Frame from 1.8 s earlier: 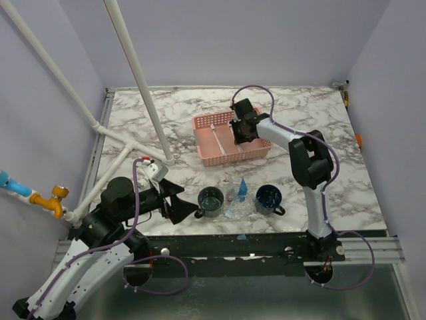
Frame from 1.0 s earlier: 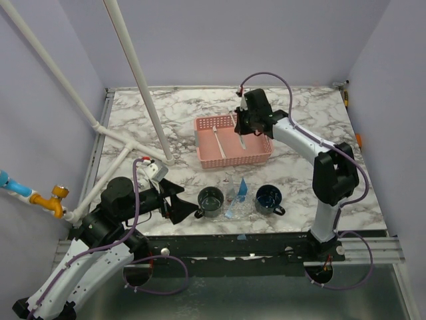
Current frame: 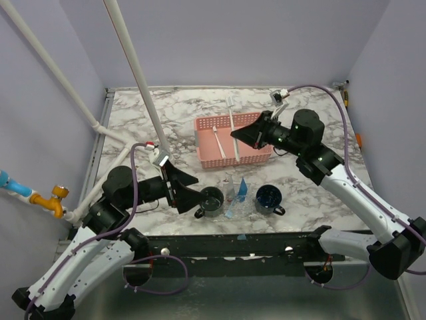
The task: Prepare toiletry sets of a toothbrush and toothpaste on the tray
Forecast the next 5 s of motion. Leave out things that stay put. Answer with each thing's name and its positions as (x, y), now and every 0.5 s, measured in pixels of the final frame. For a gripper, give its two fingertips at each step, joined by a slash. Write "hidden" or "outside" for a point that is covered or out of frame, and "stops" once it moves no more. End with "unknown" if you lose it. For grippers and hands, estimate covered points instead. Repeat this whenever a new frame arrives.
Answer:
white toothbrush with capped head: (233, 128) (221, 135) (209, 143) (197, 150) (197, 153) (198, 157) (198, 171) (199, 195) (199, 205) (198, 214) (198, 214)
robot's left gripper: (200, 181)/(209, 195) (210, 174)/(213, 188) (210, 176)/(209, 189) (209, 181)/(208, 189) (209, 186)/(209, 187) (208, 189)/(208, 190) (202, 204)/(202, 205) (195, 226)/(195, 227) (190, 240)/(190, 241) (189, 244)/(189, 245) (189, 244)/(189, 246)
robot's right gripper: (232, 133)/(232, 133) (209, 154)/(209, 154) (198, 158)/(198, 158) (196, 157)/(196, 157) (196, 160)/(196, 160) (196, 171)/(199, 164) (209, 178)/(214, 165) (210, 186)/(216, 171) (211, 201)/(214, 186) (211, 206)/(211, 197) (207, 203)/(207, 201)

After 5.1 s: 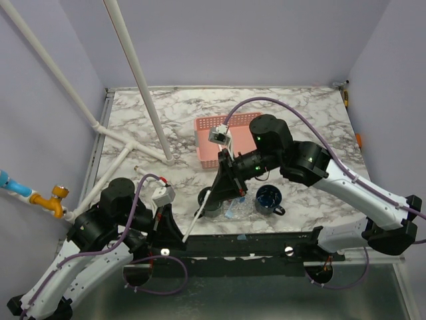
white toothbrush with capped head: (198, 215) (198, 215) (203, 215) (215, 206) (225, 200) (245, 195) (251, 196) stops
robot's left gripper: (189, 245)/(189, 246) (189, 245)/(189, 247) (190, 228)/(191, 243) (185, 209)/(193, 226) (185, 202)/(195, 221) (186, 201)/(196, 220) (188, 198)/(198, 217) (189, 198)/(199, 216) stops
robot's right gripper: (206, 201)/(206, 201) (205, 201)/(205, 201) (210, 201)/(211, 201) (222, 194)/(222, 193) (226, 195)/(227, 194) (248, 188)/(249, 188) (253, 193)/(254, 192) (253, 194)/(254, 193) stops

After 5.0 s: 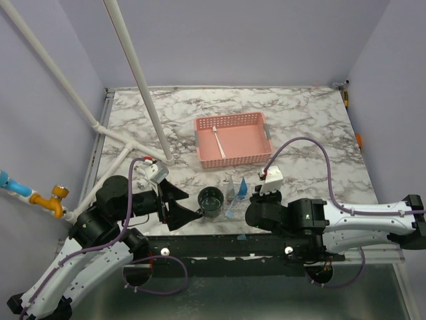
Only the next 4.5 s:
white toothbrush with capped head: (252, 197) (253, 197) (252, 197) (251, 201) (250, 206) stops
robot's left gripper: (191, 196)/(201, 214) (192, 195)/(201, 213) (192, 195)/(201, 213) (192, 195)/(202, 213) (192, 195)/(202, 213) (192, 189)/(204, 206) (192, 180)/(207, 195) (186, 160)/(205, 174) (174, 146)/(197, 157) (168, 148)/(191, 159)
robot's right gripper: (253, 197)/(254, 196) (254, 197)/(255, 197) (253, 196)/(257, 196) (253, 196)/(258, 195) (251, 194)/(259, 193) (242, 184)/(261, 179) (243, 153)/(266, 149) (252, 129)/(275, 129) (264, 123)/(287, 125) (271, 127)/(294, 129)

